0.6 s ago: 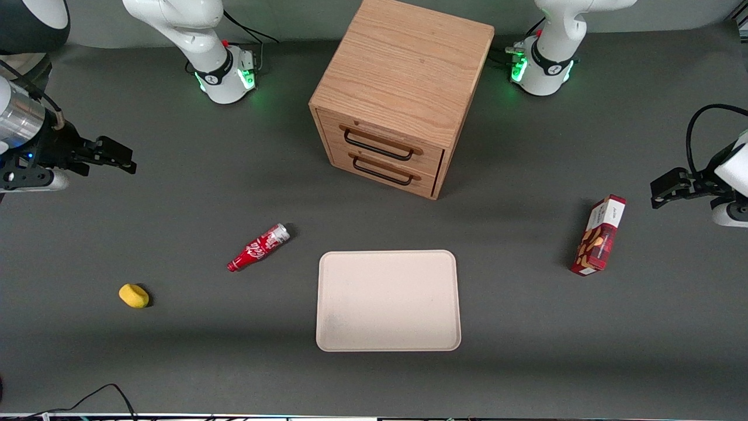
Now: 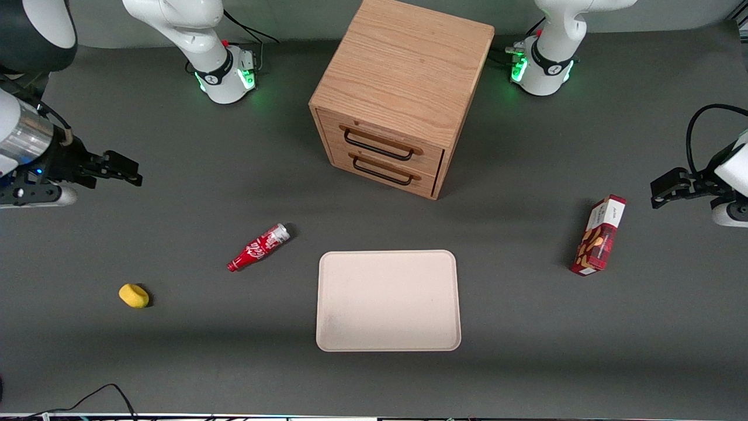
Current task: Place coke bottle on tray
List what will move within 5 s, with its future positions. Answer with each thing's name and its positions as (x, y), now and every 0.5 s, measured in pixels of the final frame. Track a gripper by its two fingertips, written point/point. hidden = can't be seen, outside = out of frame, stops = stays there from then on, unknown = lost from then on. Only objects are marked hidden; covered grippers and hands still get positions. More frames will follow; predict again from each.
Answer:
red coke bottle: (259, 247) (259, 247) (259, 247) (259, 247) (258, 251) (256, 259) (254, 267) (277, 275) (308, 282) (336, 289) (335, 291)
gripper: (97, 183)/(139, 181) (180, 209)/(211, 226) (238, 222)/(258, 248) (254, 231)/(269, 257) (257, 233)/(271, 257) (261, 238)/(269, 252) (256, 252)/(266, 267) (273, 269)/(291, 278) (306, 275)/(326, 273) (328, 284)/(346, 281) (328, 287)/(345, 285)

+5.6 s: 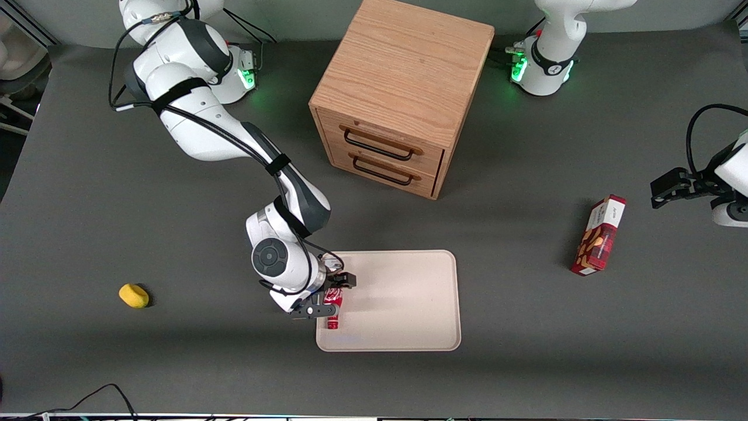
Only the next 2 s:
gripper: (320, 288)/(350, 286) (321, 290)/(351, 288) (313, 293)/(345, 291) (220, 273)/(256, 277) (144, 206)/(183, 212)

